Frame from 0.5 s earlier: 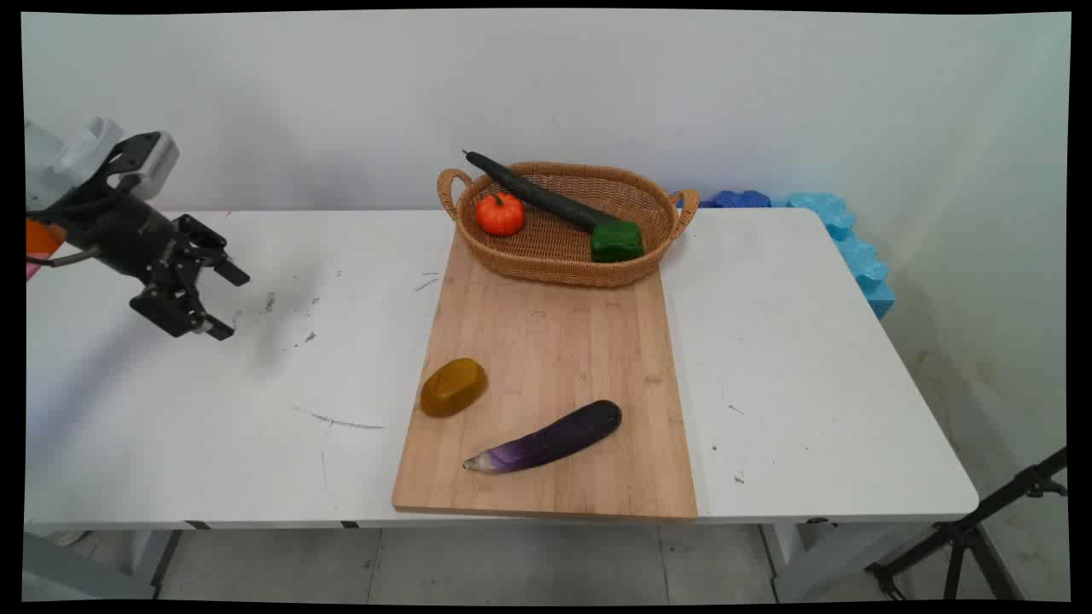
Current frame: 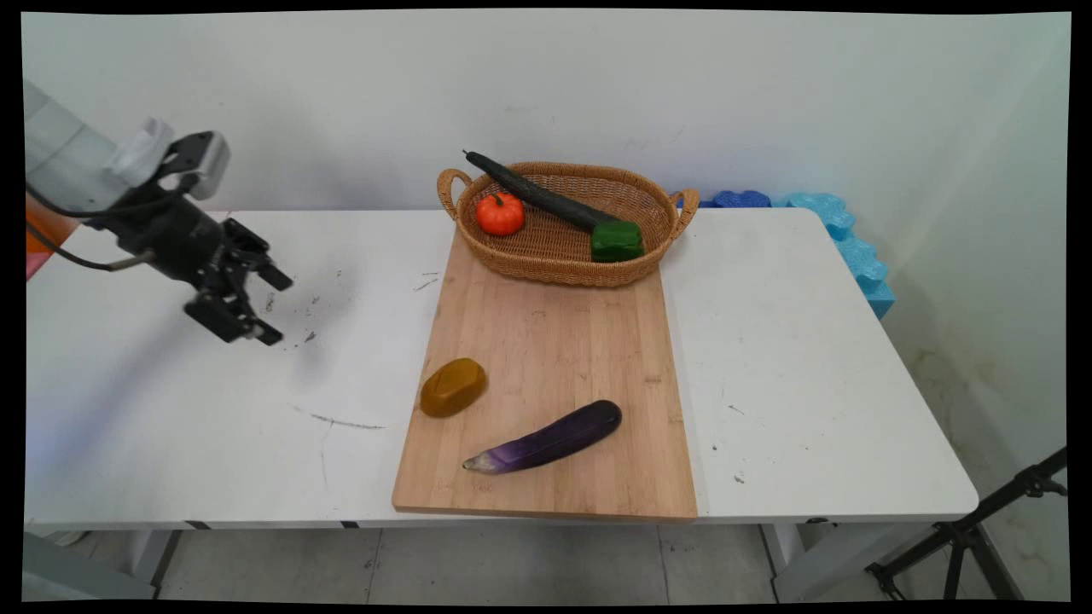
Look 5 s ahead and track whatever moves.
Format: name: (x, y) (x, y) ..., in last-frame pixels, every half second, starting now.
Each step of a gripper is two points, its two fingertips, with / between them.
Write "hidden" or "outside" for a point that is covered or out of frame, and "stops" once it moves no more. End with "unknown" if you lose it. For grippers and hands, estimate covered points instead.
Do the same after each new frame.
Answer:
yellow-brown potato: (452, 387) (452, 387) (452, 387) (455, 385) (461, 380) (468, 375) (481, 350) (503, 297) (524, 243) (539, 214) (547, 212)
black robot gripper: (288, 283)/(278, 339) (341, 308)/(339, 364) (393, 333)/(400, 388) (433, 350)/(445, 402) (447, 351)/(459, 396) (461, 352)/(473, 389) (478, 331)/(489, 364) (499, 277)/(509, 311) (519, 222)/(529, 259) (535, 192)/(543, 229) (545, 191)/(550, 226)

